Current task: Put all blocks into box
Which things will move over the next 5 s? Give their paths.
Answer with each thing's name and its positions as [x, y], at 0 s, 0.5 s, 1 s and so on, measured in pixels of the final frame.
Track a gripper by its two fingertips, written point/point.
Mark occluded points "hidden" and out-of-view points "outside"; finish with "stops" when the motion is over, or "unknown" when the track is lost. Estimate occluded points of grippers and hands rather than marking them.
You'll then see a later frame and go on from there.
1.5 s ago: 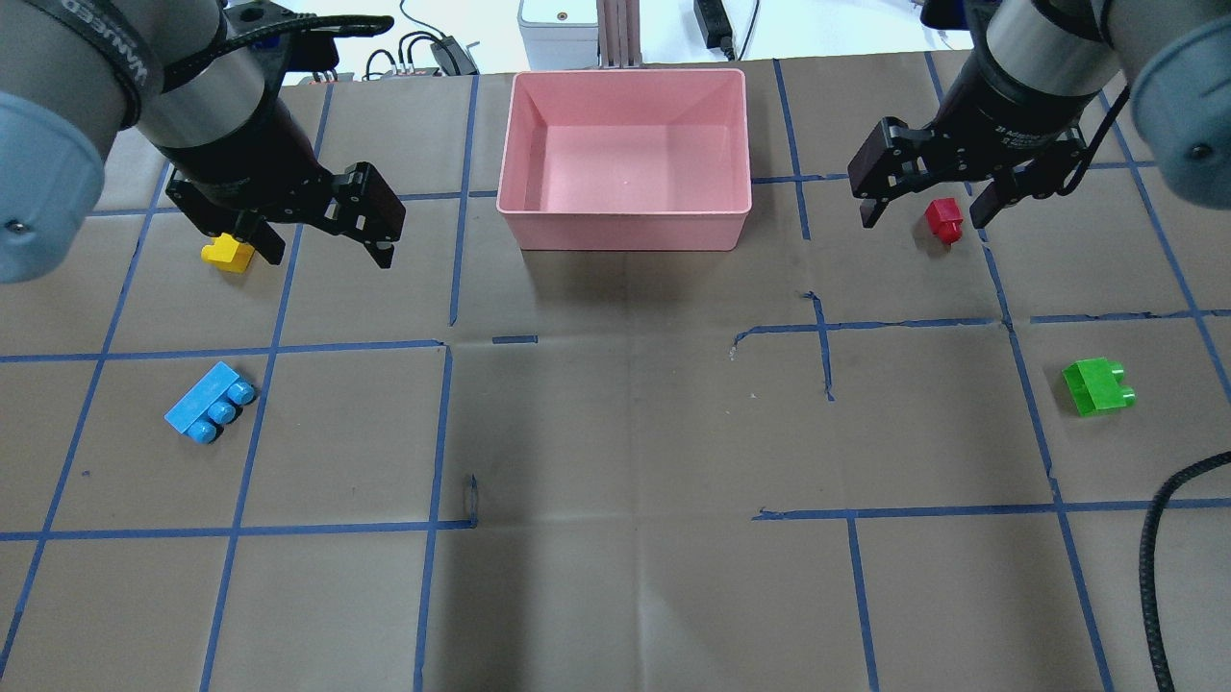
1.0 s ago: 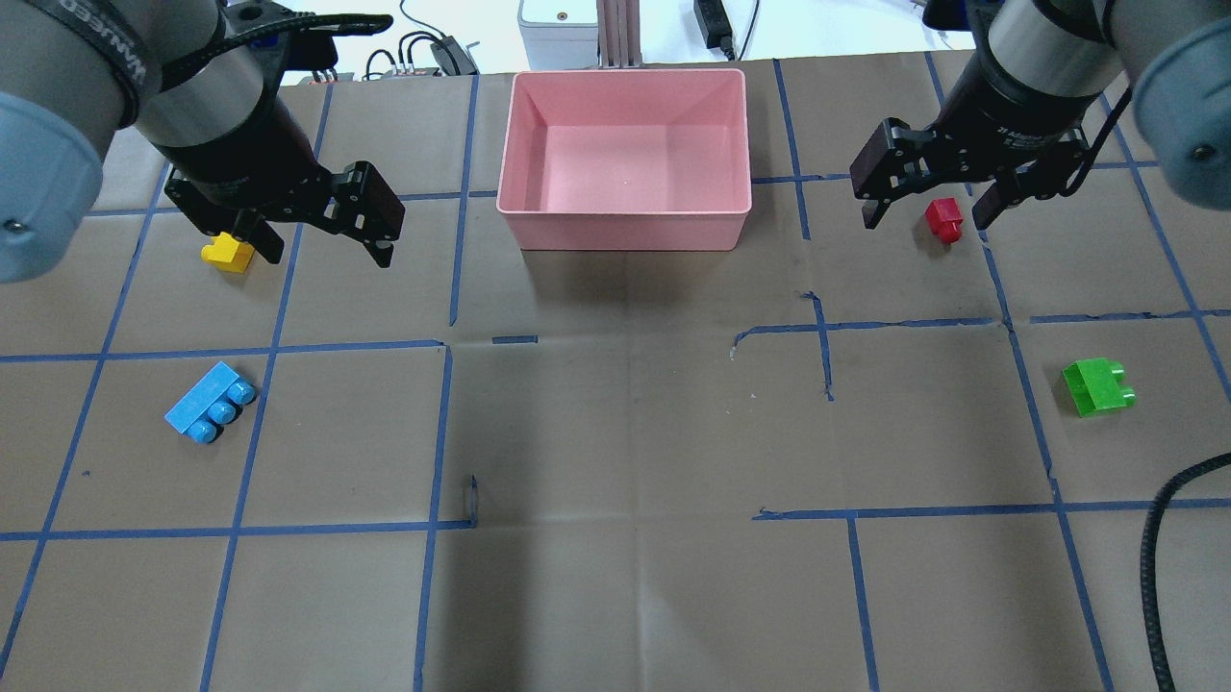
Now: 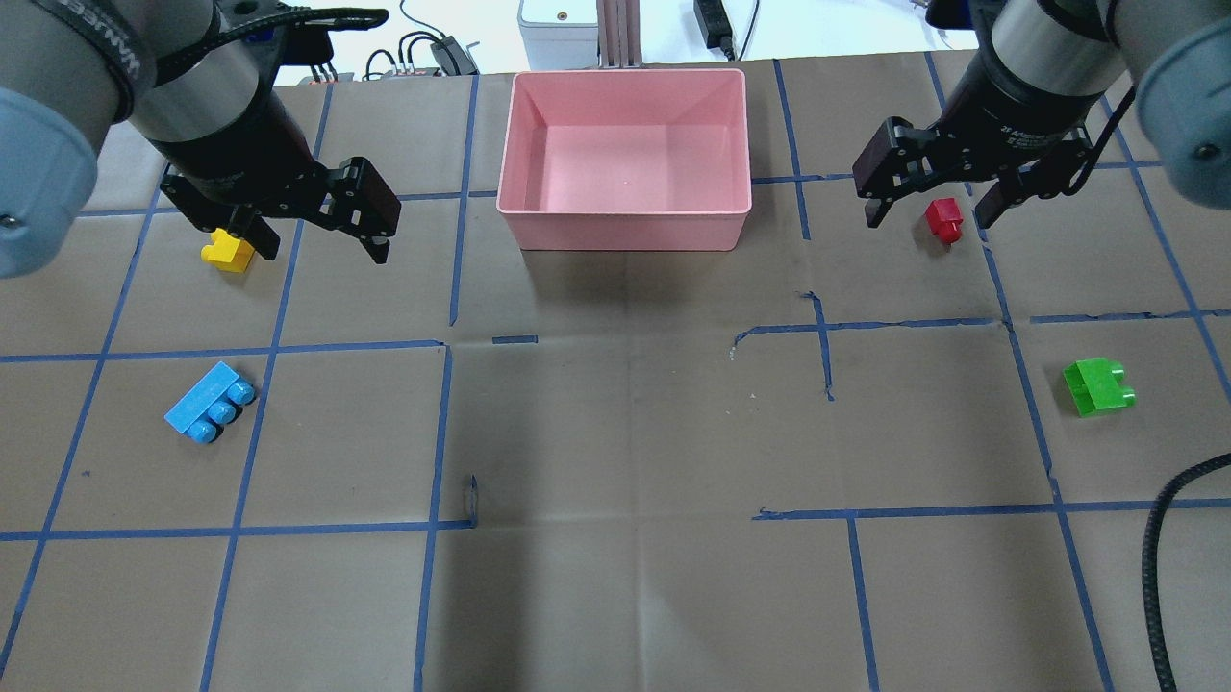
robot's left gripper: [281, 253]/[380, 254] [255, 253]/[353, 259] [101, 267]/[189, 279] [41, 310]/[108, 341] [89, 328]/[142, 372] [136, 340]/[181, 382] [178, 358]/[220, 396] [180, 382]/[221, 417] [192, 370]/[232, 406] [204, 367]/[243, 404] [207, 373]/[244, 409]
robot's right gripper: [873, 221]/[974, 222] [912, 219]/[1014, 218] [1026, 218]/[1133, 216] [1148, 243]/outside [1229, 300]/outside [1203, 338]/outside [1148, 386]/outside [1129, 382]/[1207, 385] [1109, 384]/[1180, 379] [1068, 379]/[1133, 369] [1081, 375]/[1146, 361]

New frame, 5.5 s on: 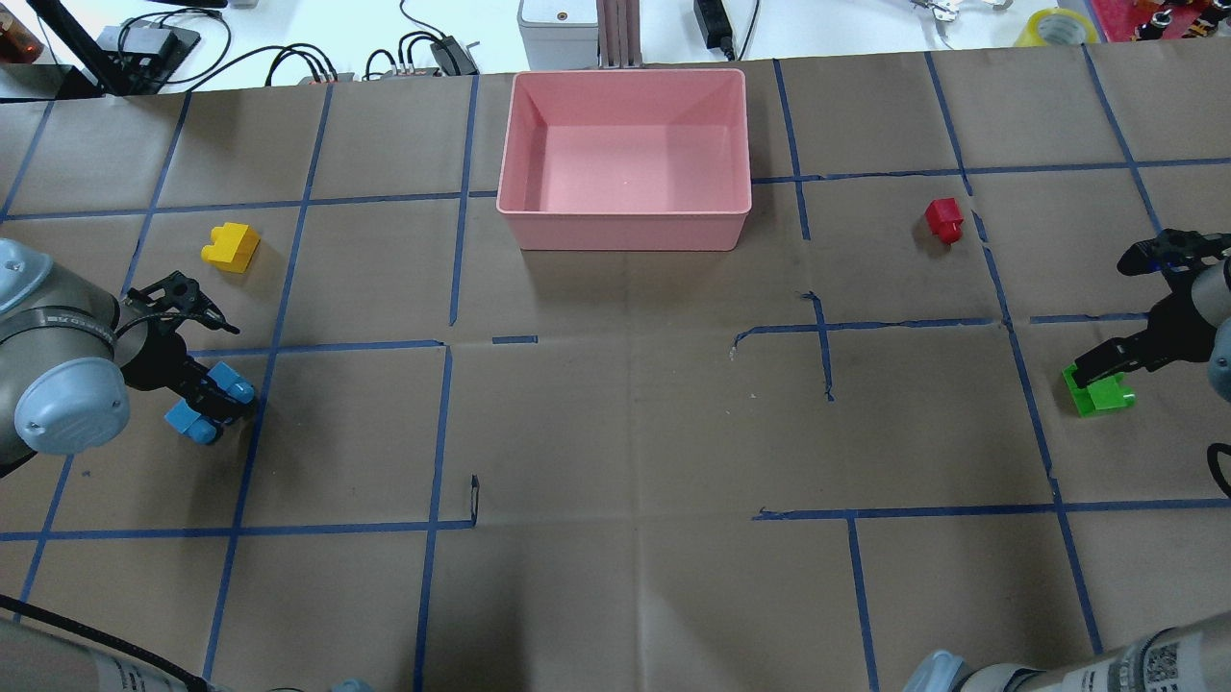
blue block: [212, 402] [206, 403] [190, 392] [191, 348] [217, 224] [321, 146] [470, 95] [565, 151] [573, 141] [578, 134] [585, 142]
green block: [1098, 386] [1098, 386] [1098, 386] [1101, 384] [1110, 376] [1141, 337] [1185, 279] [1150, 167] [1034, 127] [918, 97] [815, 88]
robot's left gripper: [212, 380]/[244, 411] [214, 386]/[242, 413] [196, 376]/[223, 401] [147, 302]/[180, 322] [182, 199]/[226, 208] [315, 121]/[362, 120] [481, 96]/[528, 91] [545, 144]/[590, 143] [553, 129]/[596, 127] [548, 107]/[601, 104] [471, 63]/[541, 56]
robot's right gripper: [1080, 380]/[1145, 366] [1081, 390]/[1145, 376] [1081, 395]/[1145, 381] [1080, 399]/[1137, 386] [1091, 393]/[1133, 384] [1120, 364]/[1165, 354] [1168, 267]/[1218, 260] [1129, 171]/[1175, 176] [1006, 122]/[1048, 131] [900, 101]/[940, 115] [772, 85]/[812, 105]

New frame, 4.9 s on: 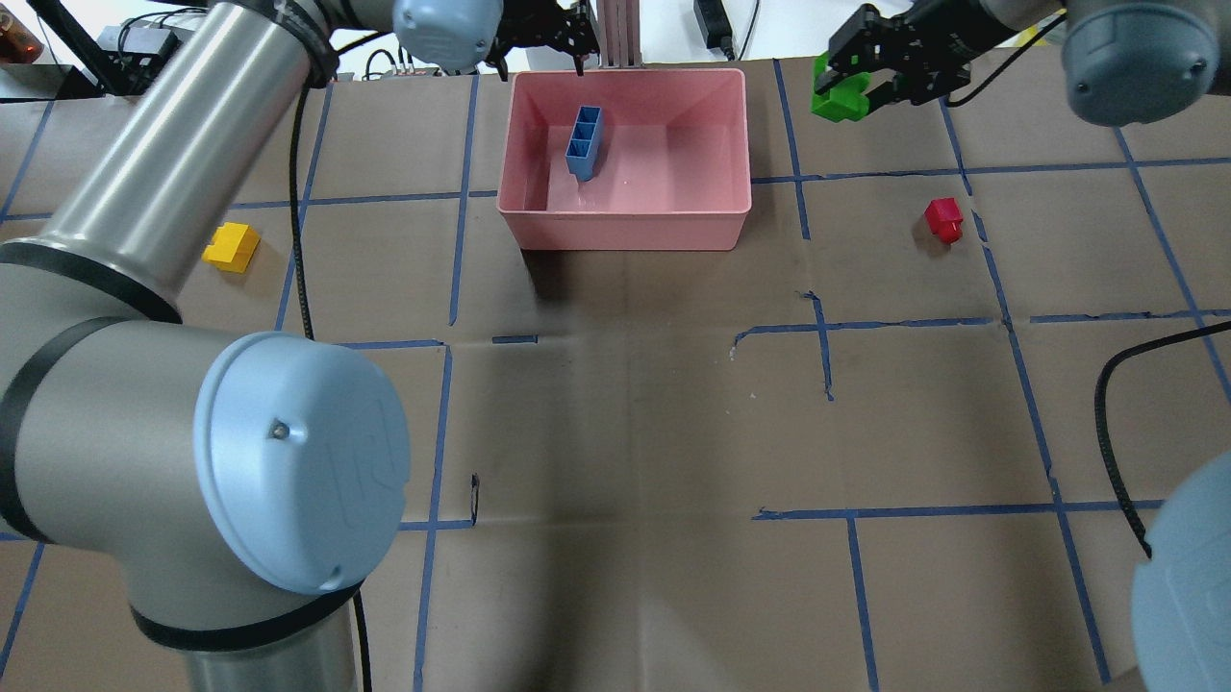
green block: [841, 88] [743, 87] [673, 110] [662, 146] [693, 163] [704, 169] stops
yellow block: [231, 246] [231, 246] [231, 246] [231, 246] [231, 246] [231, 246] [231, 246] [230, 243] [228, 231] [222, 218] [271, 138]
robot's left gripper: [502, 75]/[570, 69] [380, 53]/[453, 50] [234, 82]/[302, 89] [149, 160]/[204, 172] [172, 197]/[224, 211] [199, 230]/[249, 244] [203, 249]/[249, 261] [207, 246]/[234, 253] [214, 242]/[223, 244] [205, 217]/[209, 218] [234, 127]/[238, 128]
robot's right gripper: [814, 89]/[855, 107] [679, 95]/[719, 112] [641, 93]/[683, 108] [633, 71]/[693, 91] [731, 53]/[802, 66] [907, 120]/[986, 122] [959, 179]/[1032, 182] [933, 208]/[997, 205] [899, 209]/[957, 205] [899, 217]/[946, 212] [915, 237]/[940, 234]

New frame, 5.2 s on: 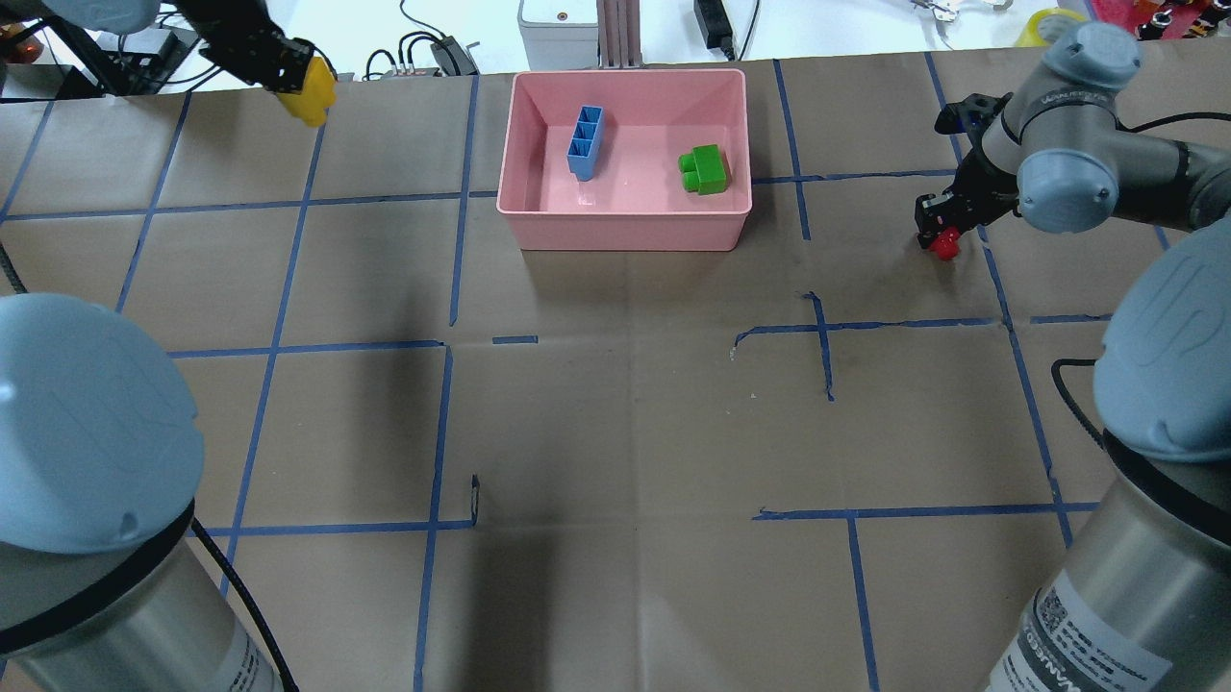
yellow block: [306, 88] [456, 116] [556, 149] [550, 195] [552, 205] stops
red block: [942, 238] [970, 194] [975, 146] [932, 90] [821, 81] [734, 110] [671, 134] [664, 146] [657, 157] stops
robot's left gripper: [294, 109]/[299, 109] [471, 114]/[475, 113] [551, 149]/[556, 148] [533, 126]/[574, 119] [451, 95]/[521, 83] [349, 124]/[429, 117] [288, 187]/[379, 189] [276, 194]/[371, 196] [278, 180]/[373, 183] [281, 188]/[377, 189] [277, 205]/[375, 200]
robot's right gripper: [924, 242]/[946, 239] [947, 214]/[971, 210] [969, 149]/[995, 146] [907, 91]/[932, 93] [779, 84]/[801, 87] [683, 105]/[706, 107] [653, 126]/[696, 127] [666, 106]/[733, 101] [751, 58]/[837, 47] [883, 139]/[989, 129] [881, 201]/[985, 192]

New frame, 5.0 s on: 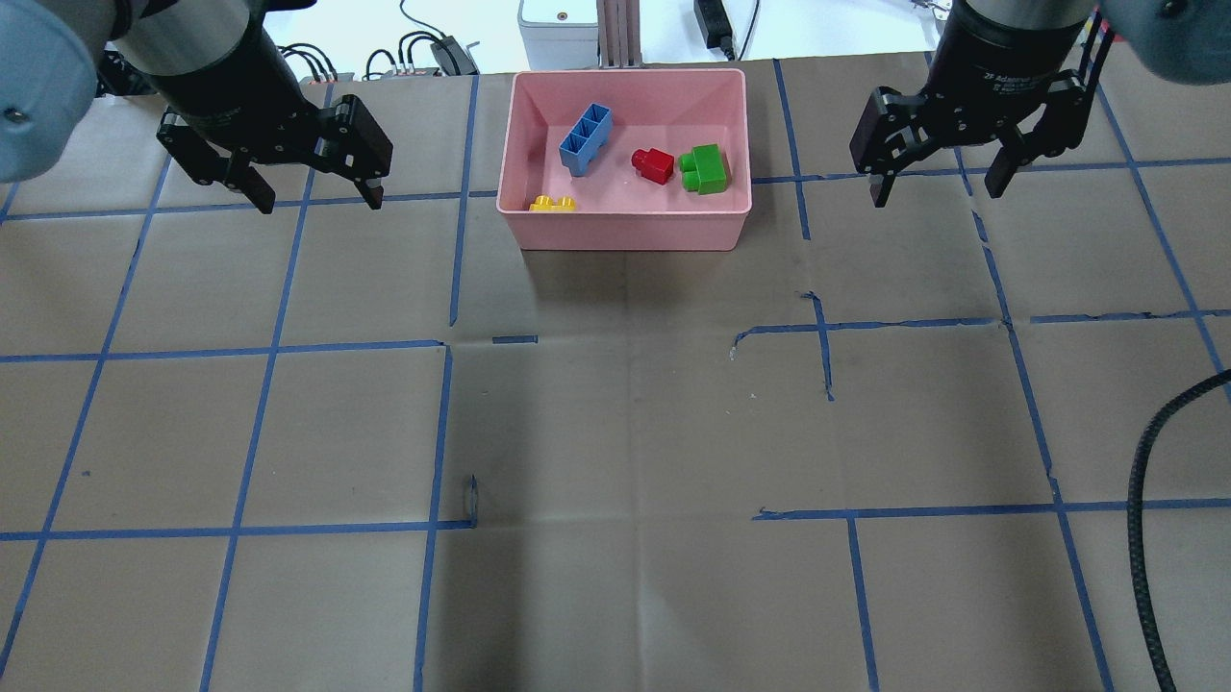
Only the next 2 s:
robot's right gripper: [879, 199]/[984, 191] [864, 204]/[965, 196] [867, 228]/[969, 219] stops

